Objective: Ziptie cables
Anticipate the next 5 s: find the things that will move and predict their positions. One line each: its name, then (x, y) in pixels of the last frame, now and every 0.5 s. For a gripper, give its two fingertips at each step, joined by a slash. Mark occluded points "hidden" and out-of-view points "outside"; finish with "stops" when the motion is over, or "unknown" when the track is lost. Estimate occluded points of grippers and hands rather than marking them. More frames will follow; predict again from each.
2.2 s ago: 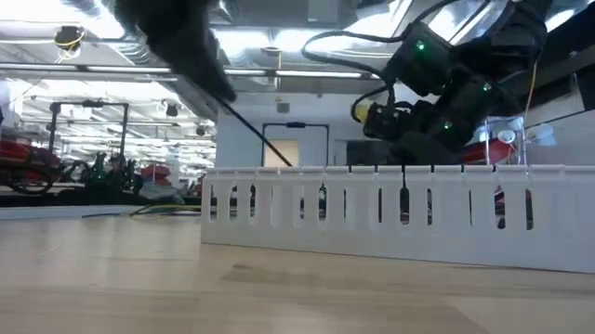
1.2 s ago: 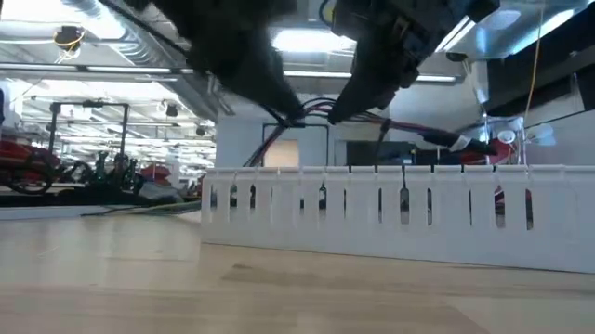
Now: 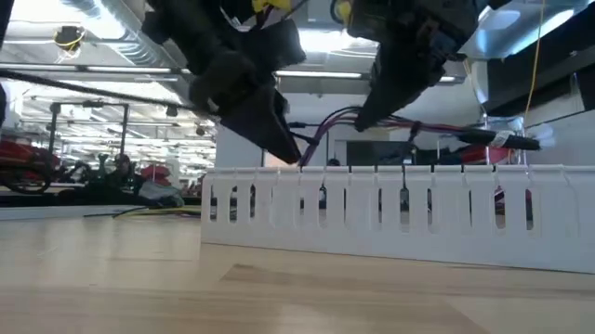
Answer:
multicolored cable bundle: (344, 141) (349, 144) (351, 146) (356, 141) (350, 122) (336, 111) (350, 128) (364, 145) (378, 206) (407, 227) (401, 227)
white slotted cable duct: (407, 213) (407, 213) (407, 213) (407, 213) (407, 213) (407, 213) (407, 213) (407, 213) (420, 214) (441, 214) (436, 214)
left gripper: (292, 163)/(300, 158) (313, 176)/(322, 172) (309, 167)/(317, 161) (281, 196)/(294, 191) (250, 173)/(260, 168) (250, 135)/(260, 128) (265, 152)/(274, 146) (280, 169)/(289, 163) (261, 210)/(271, 204) (327, 142)/(335, 134) (301, 190)/(313, 183)
right gripper: (354, 126)/(361, 132) (351, 125)/(358, 130) (357, 129)/(363, 135) (367, 125)/(374, 131) (403, 107)/(411, 113) (452, 100)/(462, 105) (501, 126)/(514, 132) (551, 152)/(565, 158) outside outside outside

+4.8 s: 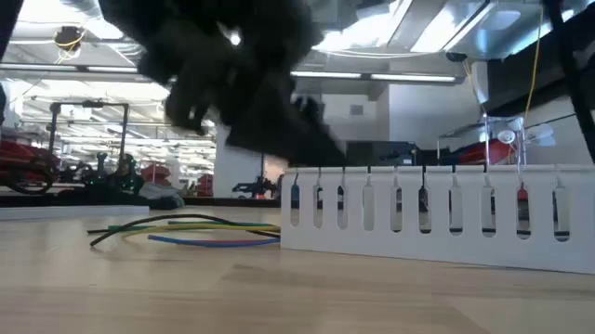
multicolored cable bundle: (414, 229) (381, 225) (335, 217) (331, 217) (330, 217) (330, 217) (330, 218) (330, 219) (331, 220) (335, 220) (337, 220)
white slotted cable duct: (445, 214) (422, 213) (371, 209) (367, 210) (367, 210) (367, 210) (368, 210) (369, 210) (371, 210) (376, 210) (377, 209)
left gripper: (339, 173)/(348, 165) (244, 215)/(260, 210) (156, 214)/(167, 212) (243, 167)/(252, 162) (266, 179)/(275, 174) (272, 205)/(283, 200) (287, 200)/(297, 195) (300, 195)/(309, 190) (312, 179)/(320, 172) (332, 105)/(340, 89) (320, 86)/(328, 78)
right gripper: outside (552, 137)/(566, 141) (554, 106)/(588, 108) (519, 149)/(535, 153) (520, 138)/(532, 142) (530, 112)/(541, 117) (513, 135)/(524, 140) (489, 159)/(499, 164) (446, 182)/(456, 188) (446, 188)/(456, 193) (534, 174)/(548, 178)

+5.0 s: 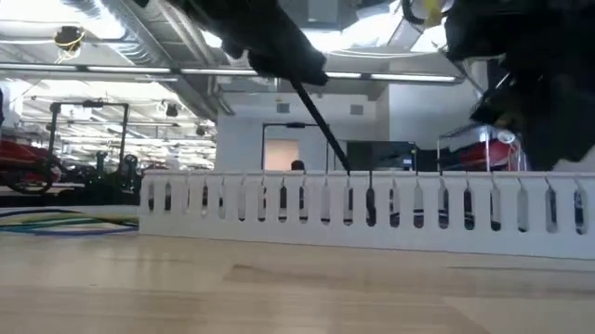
multicolored cable bundle: (337, 220) (337, 219) (337, 219) (337, 219) (332, 215) (320, 208) (314, 208) stops
white slotted cable duct: (377, 209) (377, 209) (377, 209) (377, 209) (373, 208) (362, 203) (366, 205) stops
left gripper: (320, 86)/(328, 78) (286, 118)/(296, 110) (283, 153)/(293, 147) (279, 188)/(290, 183) (225, 213)/(238, 209) (211, 203)/(224, 199) (201, 169)/(217, 165) (160, 168)/(173, 164) (137, 172)/(147, 167) (135, 186)/(144, 181) (111, 198)/(122, 195)
right gripper: (534, 174)/(548, 178) (542, 148)/(573, 148) outside outside outside (440, 63)/(450, 72) (402, 93)/(410, 101) (390, 104)/(398, 111) (380, 112)/(387, 118) (374, 120)/(380, 126) (380, 137)/(387, 143)

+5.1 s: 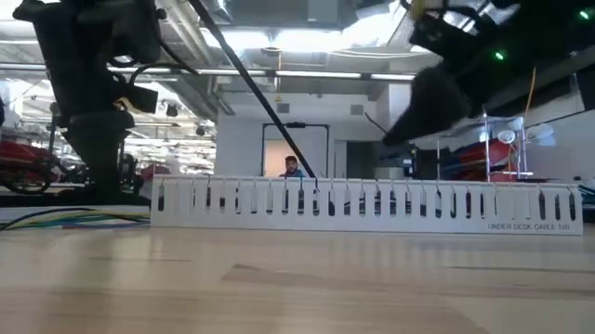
left gripper: (105, 199)/(117, 198) (92, 203)/(108, 201) (94, 204)/(110, 202) (99, 205)/(116, 203) (107, 207)/(123, 205) (114, 208)/(131, 206) (127, 210)/(141, 207) (131, 210)/(146, 206) stops
right gripper: (382, 141)/(389, 147) (377, 144)/(384, 149) (378, 141)/(384, 146) (378, 139)/(384, 145) (378, 139)/(384, 145) (379, 140)/(385, 145) (381, 143)/(387, 149) (381, 147)/(387, 153) (378, 153)/(384, 159) stops

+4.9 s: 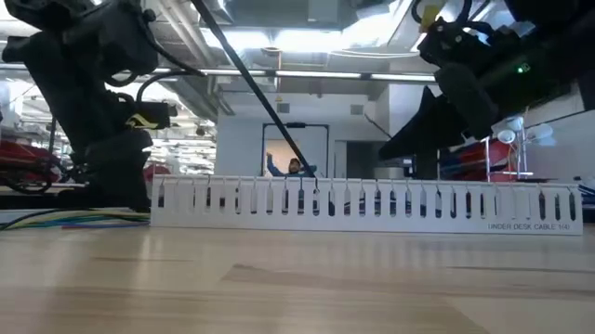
left gripper: (136, 212)/(149, 210) (133, 213)/(146, 211) (110, 211)/(126, 209) (96, 210)/(113, 208) (104, 211)/(122, 209) (110, 211)/(127, 209) (114, 211)/(131, 209) (112, 211)/(129, 209) (98, 211)/(115, 209) (81, 211)/(98, 210) (87, 211)/(103, 209)

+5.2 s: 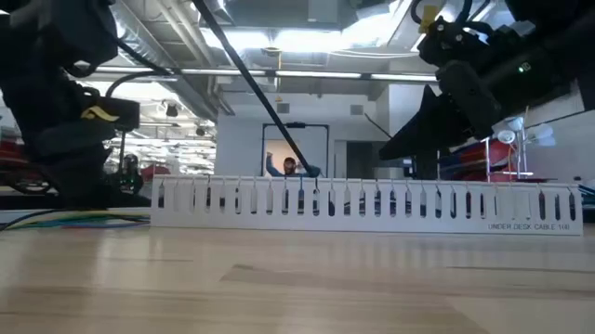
long white duct cover: (76, 214) (79, 206) (86, 174) (123, 143) (132, 134) (136, 131) (161, 119) (213, 101) (222, 100) (234, 100) (243, 100)
left gripper: (89, 211)/(105, 209) (104, 209)/(115, 206) (144, 171)/(154, 167) (198, 125)/(209, 120) (232, 90)/(242, 85) (240, 81)/(250, 77) (235, 67)/(246, 62) (215, 50)/(228, 38) (215, 28)/(231, 22) (223, 11)/(244, 8) outside
right gripper: (378, 154)/(384, 160) (378, 154)/(384, 160) (377, 152)/(383, 158) (326, 97)/(344, 116) (257, 63)/(275, 92) (243, 57)/(257, 77) (243, 47)/(251, 55) (264, 24)/(269, 29) (274, 1)/(280, 6) outside outside

